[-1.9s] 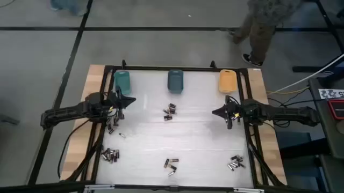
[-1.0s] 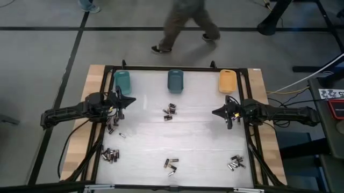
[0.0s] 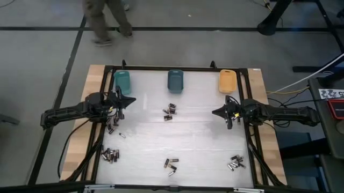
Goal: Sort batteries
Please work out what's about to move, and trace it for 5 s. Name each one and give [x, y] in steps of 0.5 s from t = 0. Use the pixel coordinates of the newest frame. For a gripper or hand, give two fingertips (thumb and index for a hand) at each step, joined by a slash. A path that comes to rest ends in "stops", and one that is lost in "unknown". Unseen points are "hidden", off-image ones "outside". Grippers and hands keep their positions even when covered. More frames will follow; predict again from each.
hand on the left: outside outside outside outside outside outside outside outside [45, 140]/[42, 148] [66, 98]/[64, 104] [78, 68]/[76, 73]

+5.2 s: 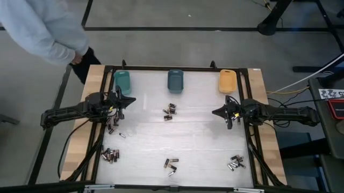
hand on the left: [82, 58]/[79, 63] [88, 53]/[84, 55] [53, 47]/[53, 51] outside [9, 80]/[6, 83] outside outside outside outside outside outside
hand on the right: outside outside [92, 21]/[95, 24] [91, 22]/[95, 25] [58, 58]/[62, 61] [46, 109]/[52, 109] [26, 176]/[32, 174] outside outside outside outside

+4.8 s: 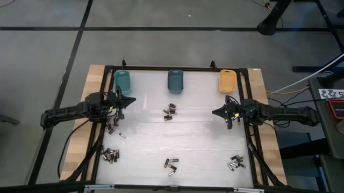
robot's left gripper: [136, 99]/[136, 99] [136, 99]/[136, 99] [136, 99]/[136, 99] [136, 99]/[136, 99] [136, 99]/[136, 99] [136, 99]/[136, 99] [136, 99]/[136, 99] [132, 96]/[132, 96] [136, 97]/[136, 97] [134, 84]/[134, 84] [137, 83]/[137, 84]
robot's right gripper: [212, 113]/[212, 113] [212, 113]/[212, 113] [212, 113]/[212, 113] [212, 113]/[212, 113] [212, 113]/[212, 113] [212, 113]/[212, 112] [212, 113]/[212, 112] [214, 107]/[214, 107] [216, 102]/[216, 101] [212, 101]/[212, 100] [203, 99]/[203, 98]

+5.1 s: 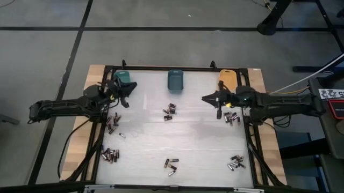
robot's left gripper: [138, 84]/[138, 85] [145, 84]/[147, 90] [148, 94]/[149, 99] [154, 108]/[154, 114] [166, 116]/[167, 121] [169, 118]/[170, 124] [168, 116]/[169, 122] [168, 117]/[169, 122] [168, 117]/[169, 122] [168, 119]/[169, 124] [171, 119]/[171, 120]
robot's right gripper: [201, 100]/[202, 98] [198, 100]/[200, 94] [195, 102]/[196, 96] [188, 105]/[188, 99] [185, 101]/[187, 95] [185, 97]/[187, 91] stops

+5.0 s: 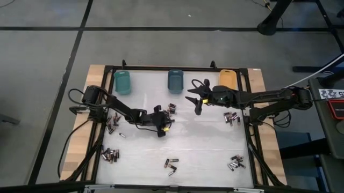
thick black and copper battery: [169, 119] hidden hidden [172, 78] [175, 79] [176, 79] hidden hidden hidden hidden hidden
slim black battery: [166, 112] [167, 102] [167, 98] stops
black and copper battery: [173, 106] [174, 94] stops
black and copper battery: [172, 109] [174, 96] stops
black and copper battery: [173, 113] [175, 99] stops
slim black battery: [169, 111] [165, 96] [163, 84] hidden hidden hidden hidden [163, 70] stops
robot's left gripper: [171, 119]/[171, 120] [174, 120]/[174, 122] [167, 88]/[168, 90] [170, 79]/[171, 81] [171, 80]/[171, 82] [169, 80]/[170, 84] [166, 95]/[166, 99] [165, 96]/[164, 100] [166, 96]/[165, 100] [165, 98]/[165, 101] [162, 104]/[162, 105]
robot's right gripper: [186, 97]/[188, 91] [186, 99]/[188, 93] [185, 95]/[188, 89] [189, 87]/[192, 82] [188, 84]/[191, 78] [187, 86]/[189, 80] [186, 91]/[188, 86] stops

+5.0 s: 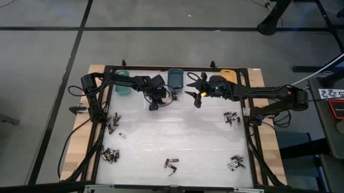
robot's left gripper: [162, 104]/[162, 105] [170, 86]/[170, 87] [173, 78]/[173, 79] [172, 77]/[173, 81] [170, 94]/[170, 97] [170, 95]/[170, 99] [171, 96]/[171, 100] [173, 96]/[172, 99] [171, 98]/[171, 101] [171, 98]/[171, 100] [173, 95]/[172, 101]

